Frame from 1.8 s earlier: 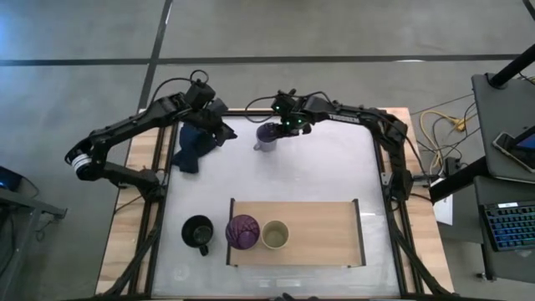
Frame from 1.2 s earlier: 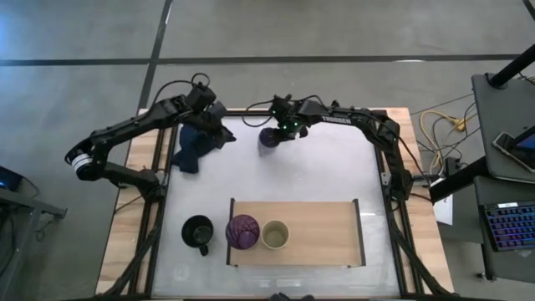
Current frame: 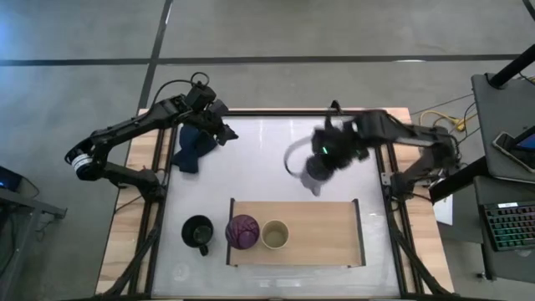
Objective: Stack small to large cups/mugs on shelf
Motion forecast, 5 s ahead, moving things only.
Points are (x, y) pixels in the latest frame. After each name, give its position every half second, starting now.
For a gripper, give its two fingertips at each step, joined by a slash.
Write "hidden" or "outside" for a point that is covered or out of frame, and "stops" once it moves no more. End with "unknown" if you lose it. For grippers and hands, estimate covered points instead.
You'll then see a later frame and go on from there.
lavender mug: (315, 175) (311, 210) (313, 237) (314, 240) (311, 239) stops
robot's right gripper: (326, 169)/(326, 169) (327, 201)/(327, 201) (325, 223)/(325, 223) (325, 231)/(325, 231) (320, 231)/(321, 231) (317, 230)/(318, 230) (317, 231)/(318, 230) (314, 232)/(319, 229) (315, 230)/(321, 226) (326, 225)/(331, 222) (331, 257)/(331, 257)

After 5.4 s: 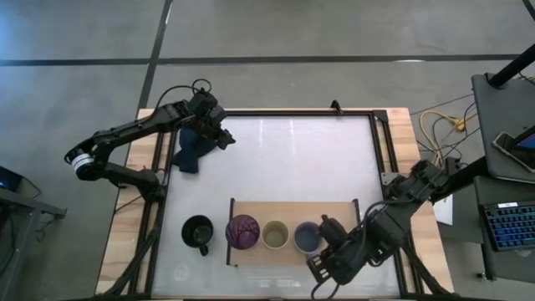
robot's left gripper: (231, 138)/(235, 141) (231, 138)/(235, 141) (231, 138)/(235, 142) (231, 139)/(235, 142) (228, 141)/(232, 144) (219, 141)/(222, 145) (186, 172)/(189, 177) (194, 162)/(195, 165) (197, 196)/(199, 203) (188, 208)/(191, 217) (188, 211)/(191, 220)
robot's right gripper: (323, 264)/(323, 264) (315, 260)/(315, 260) (310, 259)/(310, 259) (310, 254)/(310, 254) (310, 252)/(310, 252) (317, 240)/(322, 237) (326, 198)/(334, 190) (324, 174)/(332, 165) (326, 170)/(334, 162) (328, 162)/(335, 152) (332, 158)/(339, 149)

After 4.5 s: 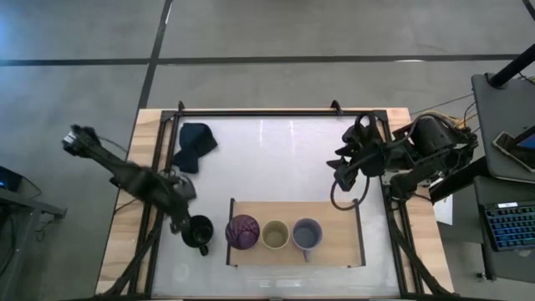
black mug: (197, 232) (197, 232) (197, 232) (197, 232) (199, 232) (206, 218) (224, 177) (255, 154) (276, 156) (287, 160) (290, 162)
robot's left gripper: (188, 208)/(191, 217) (188, 211)/(191, 220) (191, 212)/(194, 222) (197, 214)/(200, 222) (198, 218)/(198, 218) (199, 214)/(200, 215) (213, 167)/(213, 167) (254, 135)/(254, 135) (279, 144)/(279, 144) (285, 149)/(285, 150) (286, 147)/(288, 153)
robot's right gripper: (328, 162)/(335, 152) (332, 158)/(339, 149) (333, 160)/(340, 150) (333, 160)/(340, 151) (334, 162)/(340, 152) (340, 161)/(346, 152) (348, 159)/(356, 151) (331, 145)/(340, 140) (324, 136)/(335, 133) stops

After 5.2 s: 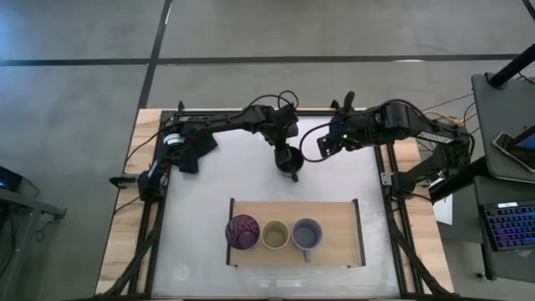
black mug: (289, 161) (289, 161) (289, 161) (289, 161) (289, 163) (298, 163) (322, 160) (334, 174) (331, 193) (346, 196) (347, 211)
robot's left gripper: (285, 143)/(287, 150) (266, 130)/(268, 138) (234, 134)/(238, 140) (230, 137)/(234, 142) (230, 137)/(234, 142) (230, 137)/(234, 142) (232, 138)/(236, 144) (237, 143)/(241, 149) (239, 146)/(242, 152) stops
robot's right gripper: (325, 143)/(336, 139) (313, 158)/(322, 155) (304, 159)/(312, 157) (297, 161)/(306, 159) (292, 163)/(300, 161) (305, 161)/(306, 161) (338, 149)/(338, 149) (342, 180)/(343, 180) (340, 192)/(340, 192) (361, 200)/(361, 200) (362, 214)/(363, 214)

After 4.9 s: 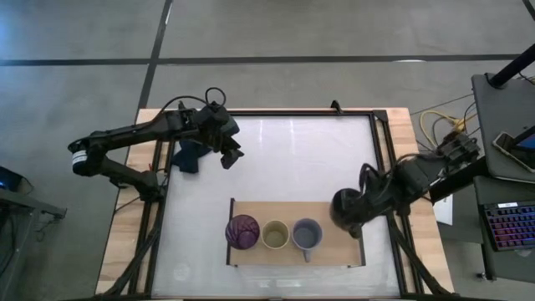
black mug: (348, 209) (345, 219) (344, 226) (343, 231) (341, 233) (342, 238) stops
robot's left gripper: (240, 147)/(244, 154) (242, 147)/(245, 154) (242, 148)/(245, 154) (242, 148)/(245, 154) (242, 148)/(245, 154) (242, 148)/(245, 154) (244, 151)/(247, 157) (249, 153)/(251, 158) (252, 162)/(254, 169) (266, 143)/(266, 147) (271, 144)/(271, 148)
robot's right gripper: (361, 211)/(362, 211) (358, 222)/(359, 222) (359, 227)/(360, 227) (358, 233)/(359, 234) (356, 236)/(358, 236) (353, 236)/(361, 236) (353, 234)/(360, 234) (356, 237)/(358, 237) (369, 241)/(369, 241) (379, 267)/(380, 267) (341, 274)/(341, 274)

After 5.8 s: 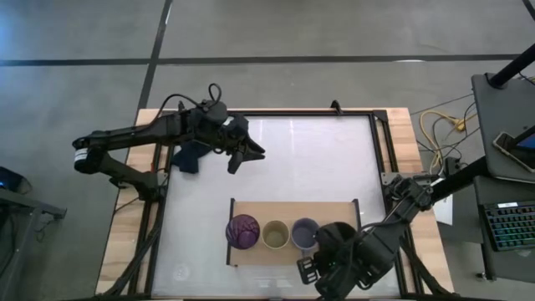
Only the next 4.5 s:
robot's right gripper: (315, 260)/(315, 260) (318, 257)/(318, 257) (325, 250)/(325, 250) (325, 240)/(325, 240) (340, 255)/(340, 255) (365, 272)/(365, 272) (363, 262)/(363, 262) (354, 258)/(354, 257) stops

